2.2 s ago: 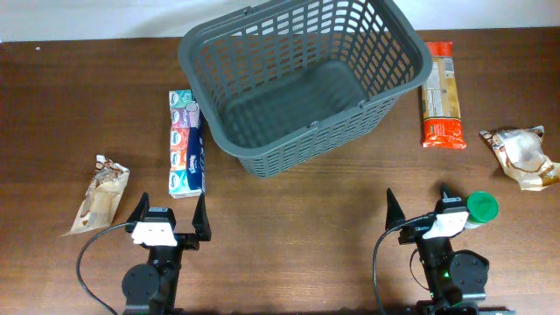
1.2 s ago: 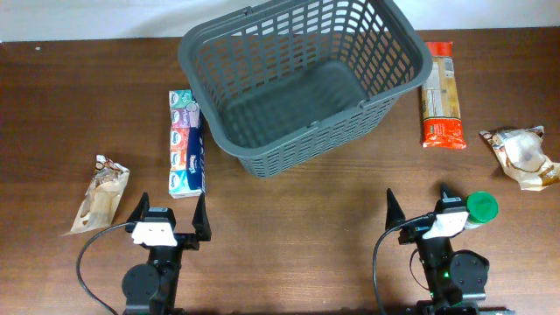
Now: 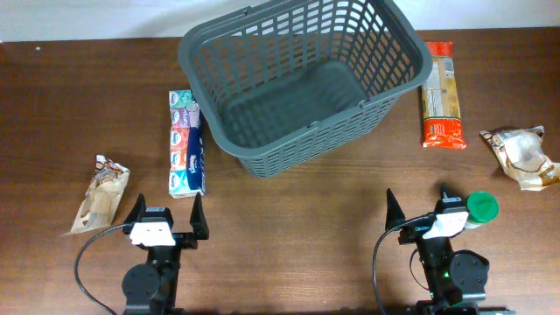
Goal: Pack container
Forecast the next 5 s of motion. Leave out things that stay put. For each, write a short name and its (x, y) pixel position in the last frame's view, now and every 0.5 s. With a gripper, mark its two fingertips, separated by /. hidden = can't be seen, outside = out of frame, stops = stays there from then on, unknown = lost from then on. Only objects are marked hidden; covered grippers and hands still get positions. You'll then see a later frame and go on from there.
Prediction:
robot's left gripper: (151, 195)/(197, 194) (163, 193)/(207, 197) (181, 193)/(223, 204) (179, 179)/(226, 204) (172, 164)/(222, 191) (116, 154)/(178, 160) (143, 165)/(196, 166) (227, 161)/(284, 179) (260, 176)/(315, 197) (264, 187)/(318, 210) (266, 188)/(320, 212)
robot's right gripper: (392, 191)/(437, 185) (389, 191)/(431, 185) (387, 190)/(428, 181) (403, 162)/(451, 147) (401, 122)/(450, 84) (406, 93)/(454, 77) (423, 47)/(478, 38) (408, 12)/(459, 11) (368, 21)/(417, 15) (349, 36)/(393, 13) (345, 44)/(387, 27)

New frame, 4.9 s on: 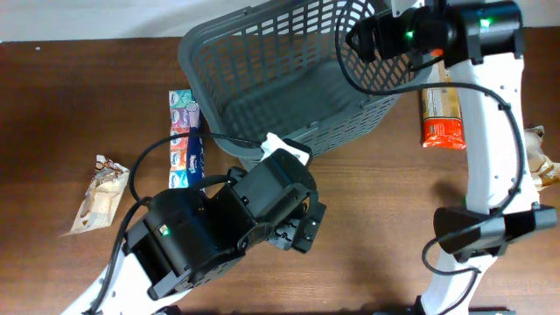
grey plastic basket: (304, 84) (304, 84) (304, 84) (304, 84) (304, 84) (304, 84) (303, 83) (300, 79) (300, 76) (305, 74) (309, 72)
robot's left gripper: (266, 188)/(320, 212) (284, 196)/(300, 203) (288, 188)/(288, 188) (293, 186)/(293, 186) (276, 170)/(276, 170) (282, 167)/(282, 167) (282, 164)/(282, 164) (268, 156)/(268, 156) (261, 151)/(261, 151) (244, 142)/(244, 142) (246, 132)/(246, 132)
robot's right gripper: (347, 41)/(389, 24) (354, 45)/(369, 39) (371, 38)/(371, 38) (381, 46)/(381, 46) (383, 56)/(383, 56) (384, 66)/(384, 66) (385, 72)/(385, 72) (384, 77)/(384, 77) (381, 86)/(381, 86) (383, 92)/(383, 92) (385, 98)/(385, 98)

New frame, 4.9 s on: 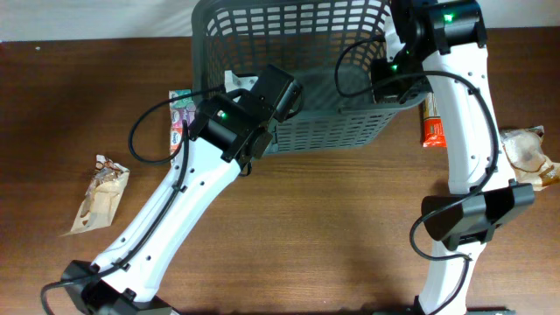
robot's left gripper: (246, 133)/(246, 133) (245, 131)/(245, 131) (244, 130)/(244, 130) (200, 116)/(200, 116) (70, 152)/(96, 141) outside/(45, 140) (21, 175)/(77, 143) (35, 174)/(89, 144) (41, 171)/(95, 140) stops
robot's right gripper: (385, 97)/(385, 97) (385, 95)/(385, 95) (383, 82)/(383, 82) (413, 54)/(413, 54) (506, 42)/outside (539, 106)/outside (489, 144)/(540, 169) (466, 169)/(510, 193) (487, 187)/(523, 220) (480, 192)/(515, 223) (463, 186)/(501, 212)

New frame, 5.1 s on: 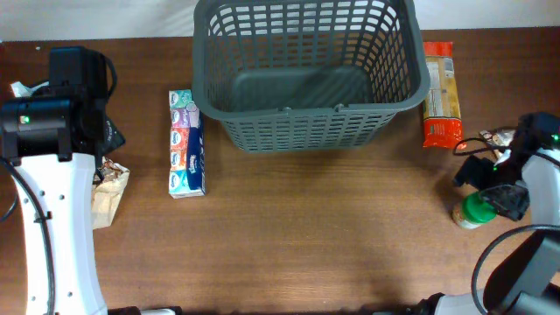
green-lidded jar: (475, 210) (475, 210) (475, 210) (475, 210) (475, 210) (474, 209) (474, 204) (512, 107) (434, 27) (332, 29) (332, 71)
robot's left gripper: (43, 171)/(96, 140) (43, 171)/(96, 140) (45, 171)/(98, 141) (45, 174)/(99, 144) (45, 174)/(99, 144) (45, 174)/(99, 144) (46, 174)/(99, 144) (46, 174)/(100, 144) (52, 174)/(105, 144) (52, 180)/(105, 150) (52, 180)/(105, 150)
robot's right gripper: (458, 185)/(496, 210) (460, 191)/(498, 216) (449, 201)/(485, 226) (450, 197)/(486, 222) (447, 199)/(483, 224) (454, 204)/(476, 219) (453, 205)/(475, 221) (503, 112)/(527, 130) outside (295, 37)/(322, 38) (318, 77)/(343, 78)

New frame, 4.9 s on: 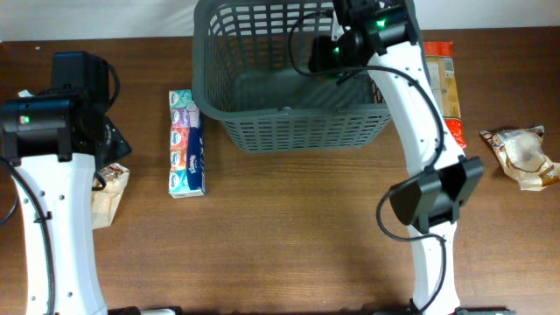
green-lidded jar: (331, 65) (337, 94) (341, 100) stops
robot's right gripper: (314, 70)/(340, 71) (323, 99)/(347, 100) (325, 105)/(349, 106) (325, 108)/(352, 109) (320, 109)/(358, 109) (332, 56)/(376, 59) (447, 8)/(499, 27) (558, 42)/outside outside outside (547, 117)/outside

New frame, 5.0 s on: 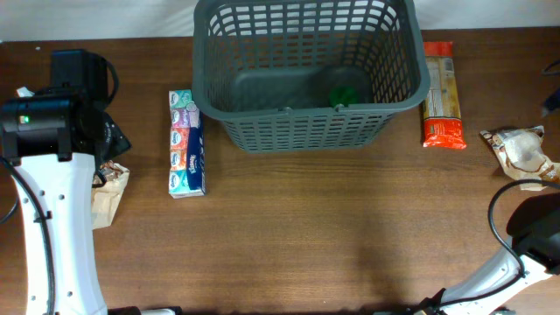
beige and brown pouch: (523, 157) (523, 157) (523, 157) (523, 157) (523, 157) (522, 158) (522, 160) (528, 150) (554, 92) (531, 33) (391, 32)
robot's right gripper: (547, 117)/outside (523, 142)/outside (524, 142)/outside (531, 151)/outside (515, 160)/outside (507, 165)/(551, 169) (502, 173)/(536, 177) (518, 173)/(519, 173) outside outside (349, 1)/(349, 1)

